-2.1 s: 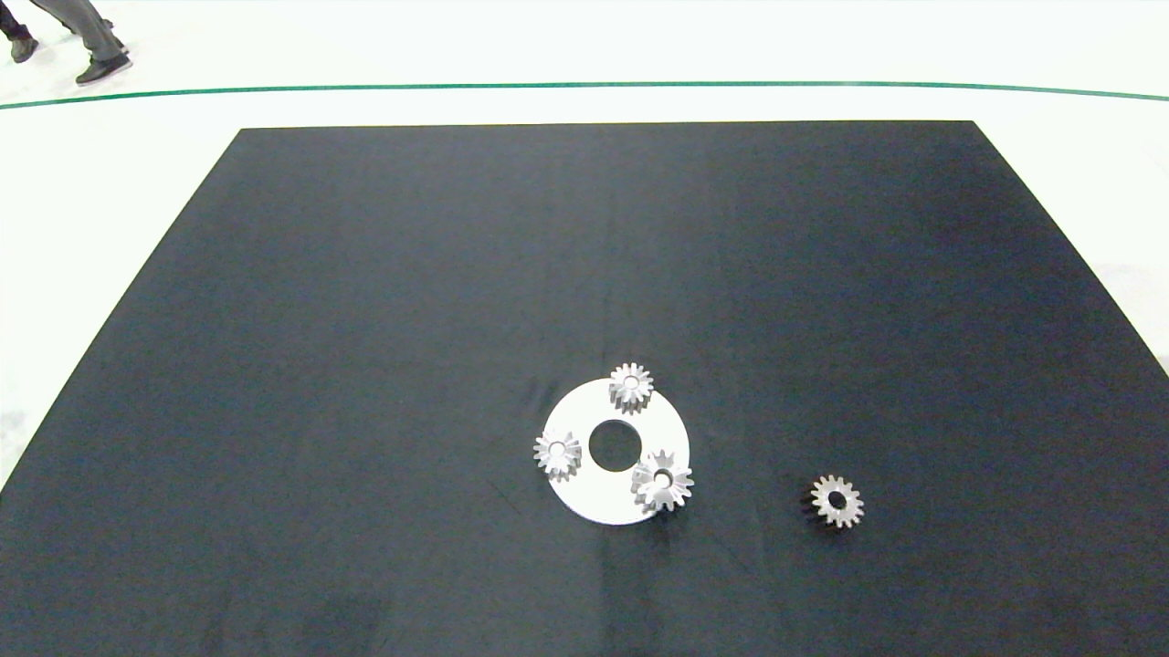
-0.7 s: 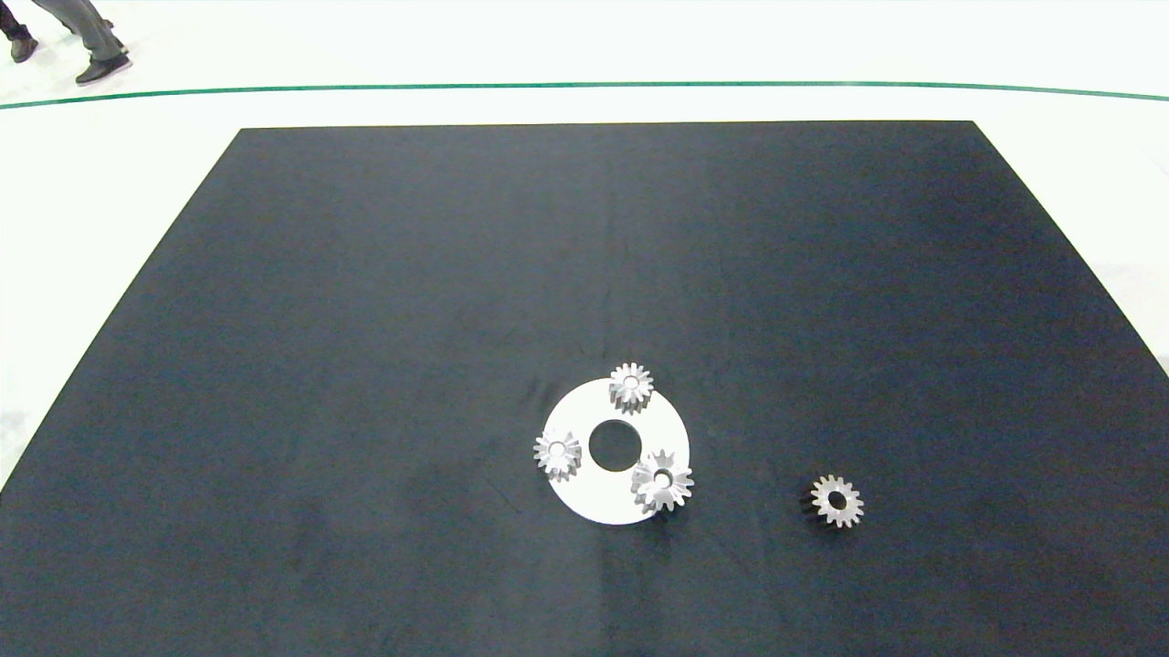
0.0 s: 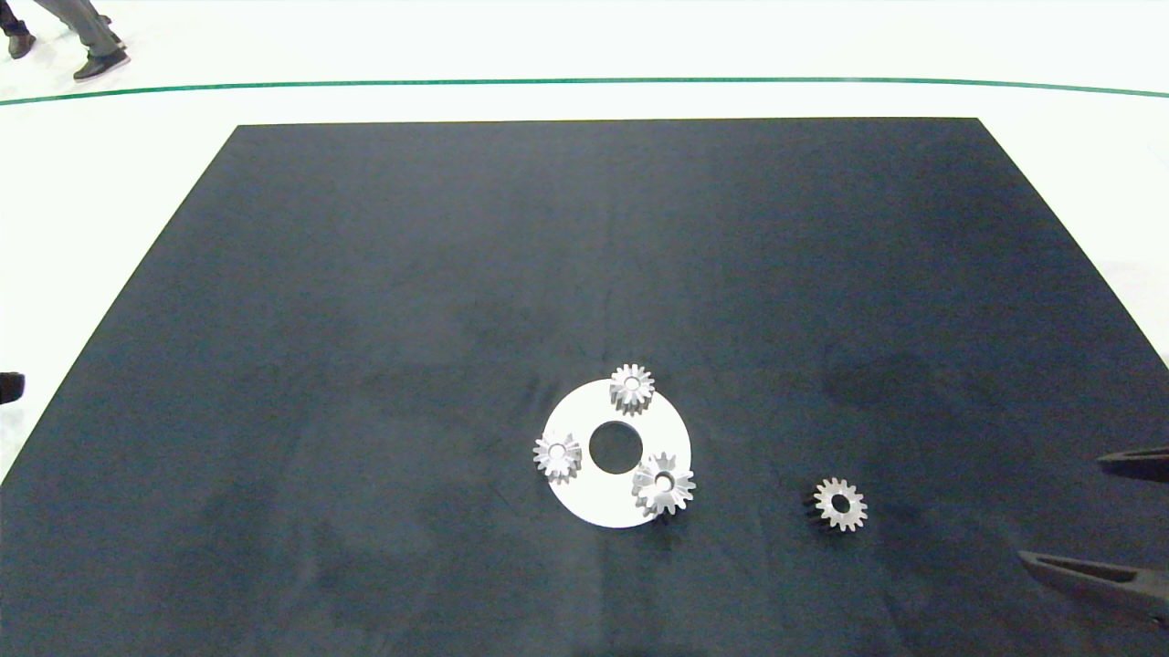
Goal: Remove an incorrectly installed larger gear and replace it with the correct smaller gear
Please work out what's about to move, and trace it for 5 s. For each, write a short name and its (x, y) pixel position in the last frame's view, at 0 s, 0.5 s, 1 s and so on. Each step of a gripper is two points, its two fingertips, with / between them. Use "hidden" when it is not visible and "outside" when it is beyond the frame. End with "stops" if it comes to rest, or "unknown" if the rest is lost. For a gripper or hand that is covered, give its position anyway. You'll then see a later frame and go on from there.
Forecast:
larger silver gear: (663, 484) (663, 484) (663, 484) hidden hidden hidden (663, 484) (663, 484) (662, 481) (696, 454) (738, 430)
robot's right gripper: (1008, 546)/(1087, 451) (839, 488)/(907, 403) (731, 488)/(793, 390) (659, 513)/(720, 405) (616, 521)/(676, 423) (615, 520)/(664, 439) (625, 512)/(666, 446) (630, 503)/(662, 453) (639, 501)/(661, 464) (651, 473)/(665, 451) (753, 423)/(763, 413)

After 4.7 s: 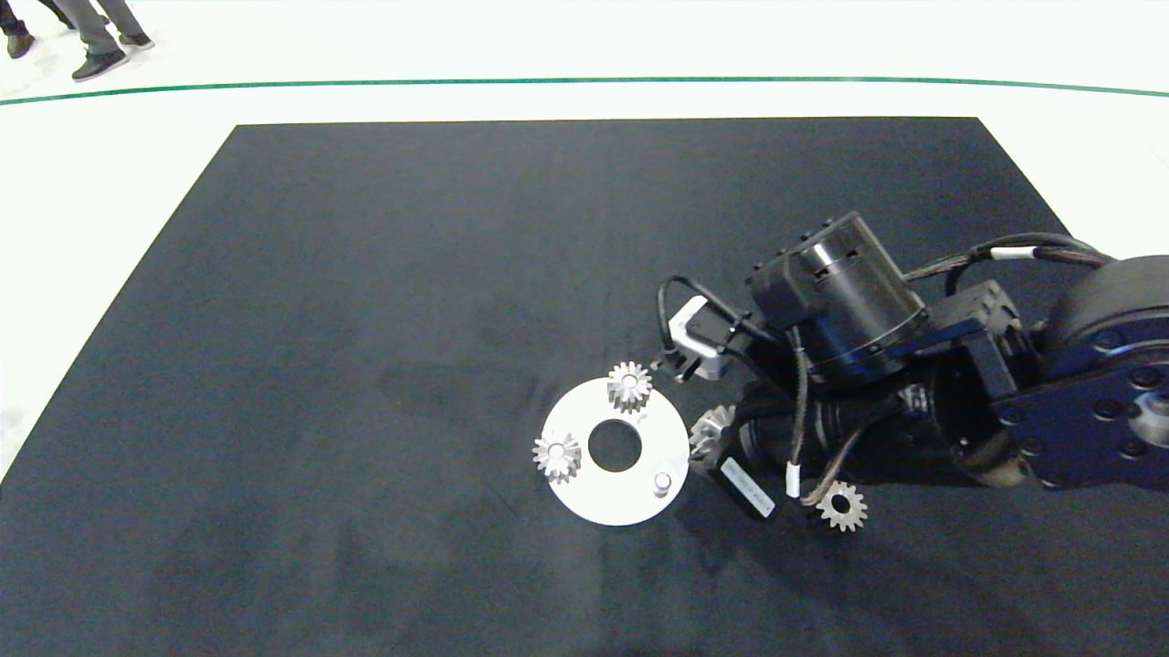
larger silver gear: (718, 438) (755, 423) (782, 412) (782, 412) (782, 412) (782, 412) (782, 412) (782, 412) (782, 412) (782, 412) hidden
smaller silver gear: (838, 504) (838, 504) (838, 504) hidden (838, 504) (838, 504) (838, 504) (837, 503) (810, 488) (761, 463) (723, 464)
robot's right gripper: (704, 439)/(715, 426) (734, 438)/(806, 379) (739, 429)/(813, 374) (821, 521)/(896, 453) (823, 526)/(887, 471) (808, 518)/(858, 476) (808, 512)/(846, 481) (810, 510)/(839, 486) (800, 514)/(824, 491) (743, 475)/(766, 445) (657, 460)/(679, 432)

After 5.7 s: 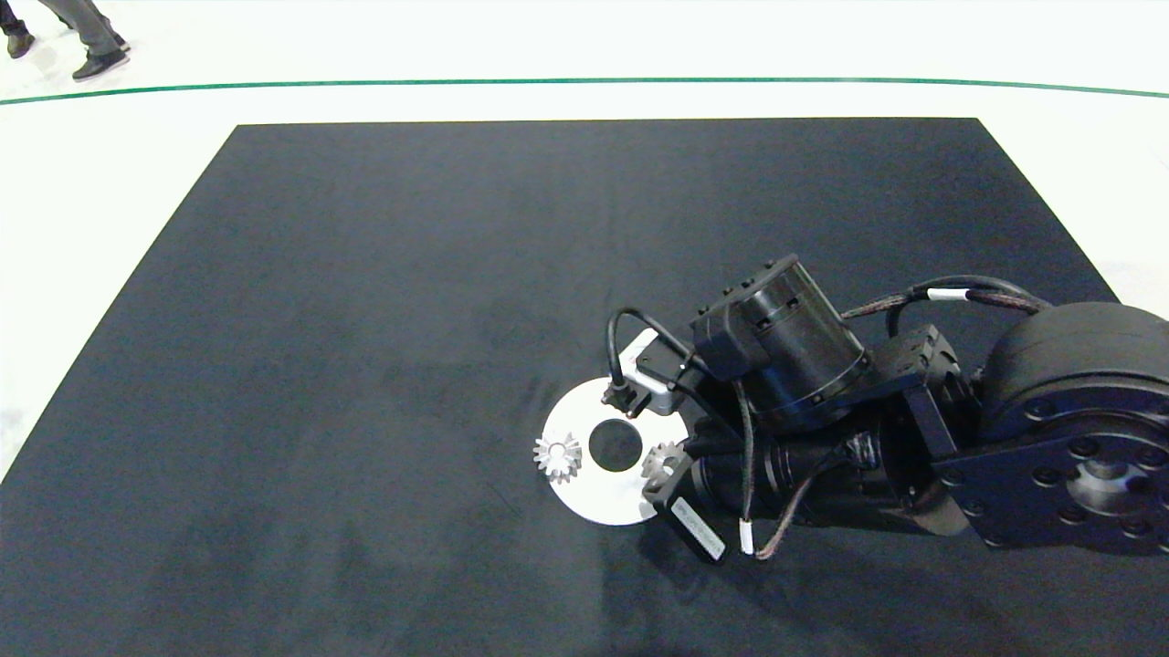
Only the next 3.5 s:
robot's right gripper: (651, 479)/(673, 451) (649, 484)/(671, 456) (648, 484)/(670, 456) (624, 516)/(692, 428) (735, 435)/(823, 361) (1064, 372)/outside outside outside

